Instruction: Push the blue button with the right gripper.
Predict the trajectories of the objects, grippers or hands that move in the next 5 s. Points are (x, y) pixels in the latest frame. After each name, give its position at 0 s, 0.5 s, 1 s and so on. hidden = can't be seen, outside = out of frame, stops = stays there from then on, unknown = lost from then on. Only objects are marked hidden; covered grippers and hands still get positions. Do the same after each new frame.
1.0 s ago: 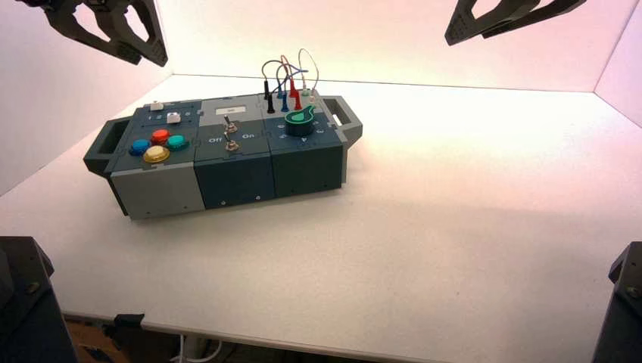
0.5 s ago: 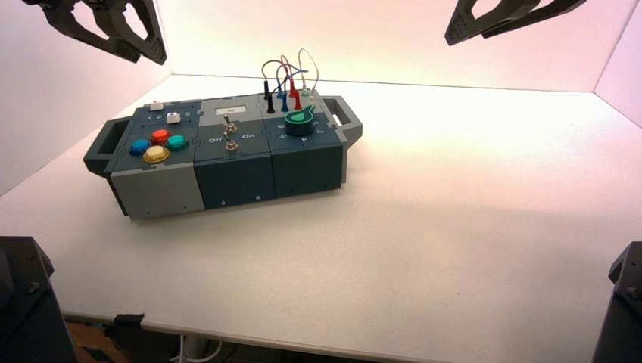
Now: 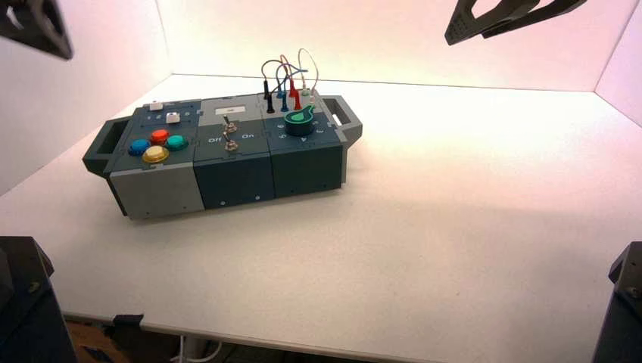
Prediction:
grey control box with buttons and wires: (227, 150) (227, 150) (238, 150) (257, 149) (284, 147) (324, 148) (350, 151) (358, 152) stops
robot's left gripper: (46, 35) (67, 116) (88, 116) (125, 126) (177, 115) (218, 112) (244, 115) (201, 31) outside outside outside
robot's right gripper: (503, 13) outside (532, 2) (532, 1) (533, 2) (540, 1) (542, 0) outside outside outside (281, 62)

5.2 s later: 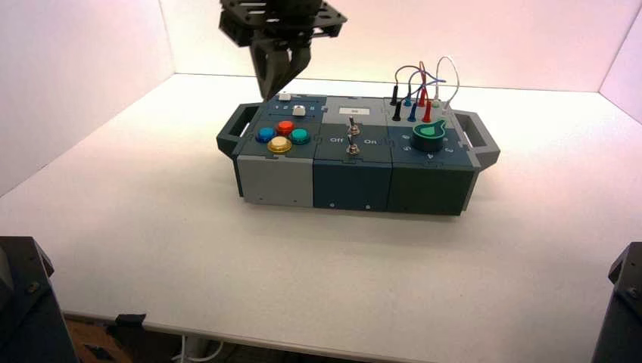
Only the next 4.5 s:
robot's right gripper: (271, 81) (260, 102) (261, 114) (276, 106) (275, 115) (271, 116) (269, 77) outside outside unknown

